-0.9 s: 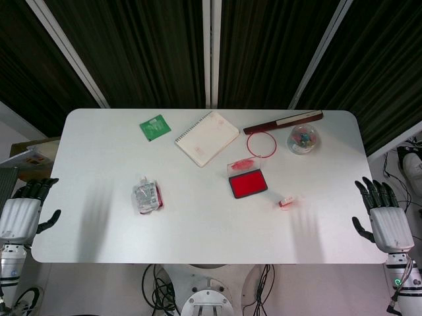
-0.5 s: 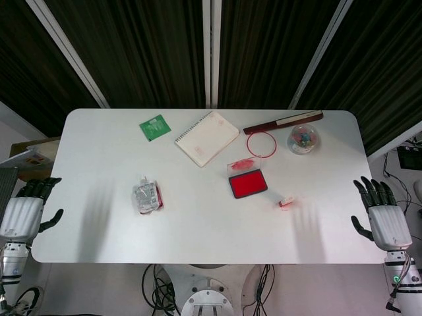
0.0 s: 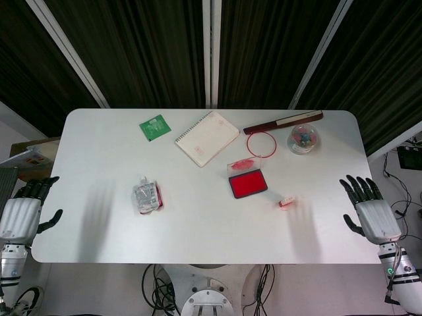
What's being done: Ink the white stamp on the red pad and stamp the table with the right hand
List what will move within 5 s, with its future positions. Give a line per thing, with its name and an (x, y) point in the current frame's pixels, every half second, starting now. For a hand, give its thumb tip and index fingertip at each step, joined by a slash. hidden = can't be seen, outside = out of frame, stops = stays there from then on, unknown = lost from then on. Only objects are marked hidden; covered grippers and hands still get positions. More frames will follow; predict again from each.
small white stamp: (286, 201) (286, 201) (286, 201) (286, 201) (286, 201) (286, 201) (285, 200) (282, 191) (269, 184) (260, 183) (258, 183)
left robot hand: (61, 210)/(59, 177) (59, 210)/(55, 176) (56, 209)/(50, 175) (55, 209)/(48, 174) (54, 209)/(46, 174) stops
right robot hand: (344, 215)/(340, 180) (317, 207)/(305, 176) (298, 207)/(284, 179) (292, 203)/(282, 186) (289, 204)/(282, 191) (287, 204)/(283, 195) (286, 203)/(283, 196) (282, 194)/(280, 187) (268, 188)/(266, 181) (259, 186)/(256, 179) (257, 186)/(254, 179)

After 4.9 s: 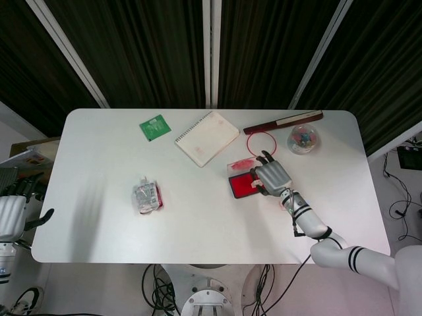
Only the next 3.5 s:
small white stamp: (258, 183) (258, 183) (262, 180) (276, 190) (284, 200) stops
right robot hand: (257, 186)/(254, 179) (256, 186)/(253, 179) (260, 184)/(257, 177) (276, 193)/(273, 187) (285, 203)/(282, 197) (284, 205)/(282, 199) (284, 205)/(280, 198) (291, 211)/(280, 181)

